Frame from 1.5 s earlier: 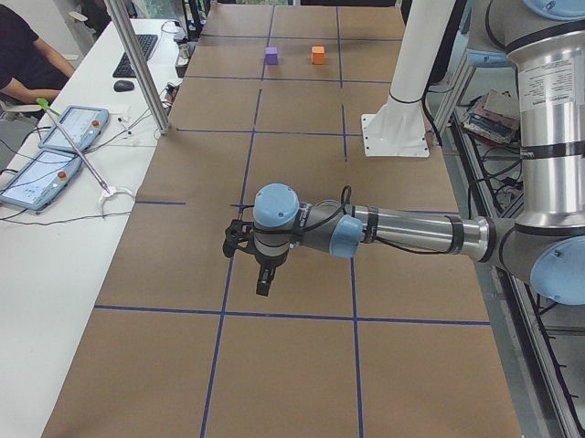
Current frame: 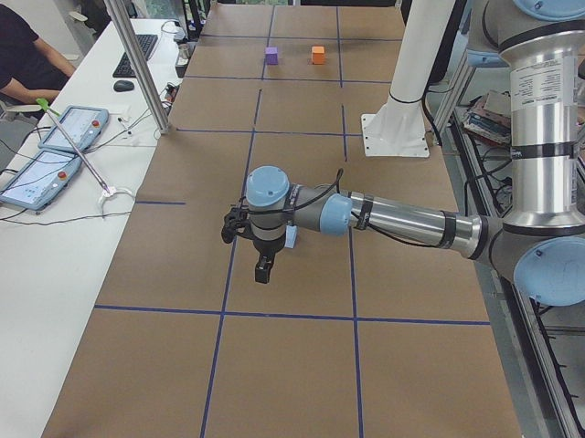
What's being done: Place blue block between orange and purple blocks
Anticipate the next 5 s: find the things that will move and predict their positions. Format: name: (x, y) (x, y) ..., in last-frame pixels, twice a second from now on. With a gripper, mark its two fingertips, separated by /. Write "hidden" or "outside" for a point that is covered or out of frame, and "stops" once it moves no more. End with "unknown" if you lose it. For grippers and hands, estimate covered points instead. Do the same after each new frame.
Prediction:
light blue block: (286, 235) (286, 235) (286, 235) (286, 235) (286, 211) (285, 185) (287, 161) (292, 141) (296, 125) stops
left gripper: (261, 282)/(265, 272) (271, 258)/(275, 249) (282, 236)/(284, 226) (281, 241)/(284, 231) (279, 217)/(283, 208) (278, 191)/(281, 183) (280, 167)/(282, 160) (286, 147)/(288, 141) (291, 131)/(292, 125) (284, 135)/(285, 129) (277, 139)/(279, 134)
right gripper: outside outside outside outside outside outside outside outside (301, 14)/(301, 10) (299, 34)/(299, 30) (296, 54)/(296, 50)

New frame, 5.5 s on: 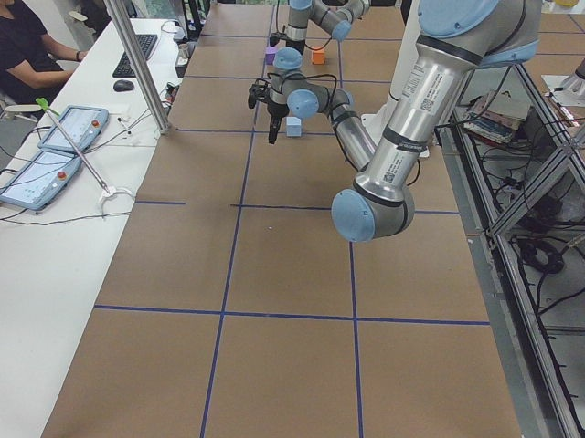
light blue block: (293, 127) (293, 127) (293, 127) (294, 110) (296, 75) (295, 50) (293, 47) (291, 54) stops
left gripper: (271, 143)/(273, 138) (267, 151)/(269, 145) (263, 159)/(265, 153) (261, 163)/(262, 157) (261, 163)/(262, 157) (262, 163)/(264, 156) (264, 161)/(266, 155) (265, 159)/(267, 153) (261, 171)/(262, 164) (256, 187)/(254, 180) (248, 209)/(245, 202)
right gripper: (294, 73)/(294, 68) (295, 95)/(295, 89) (295, 116)/(295, 110) (296, 111)/(296, 105) (296, 76)/(296, 71) (294, 52)/(294, 47) (292, 49)/(292, 44) (289, 54)/(289, 50) (288, 43)/(288, 39) (288, 26)/(289, 22) (288, 13)/(289, 9)

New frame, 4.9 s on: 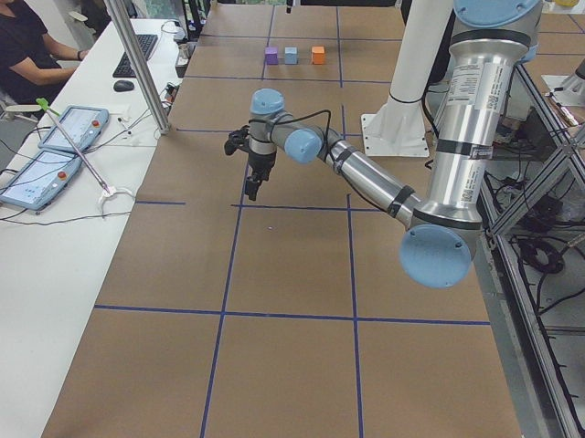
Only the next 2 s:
left gripper: (251, 200)/(249, 193) (235, 245)/(232, 237) (219, 289)/(217, 279) (223, 290)/(223, 281) (228, 291)/(230, 283)

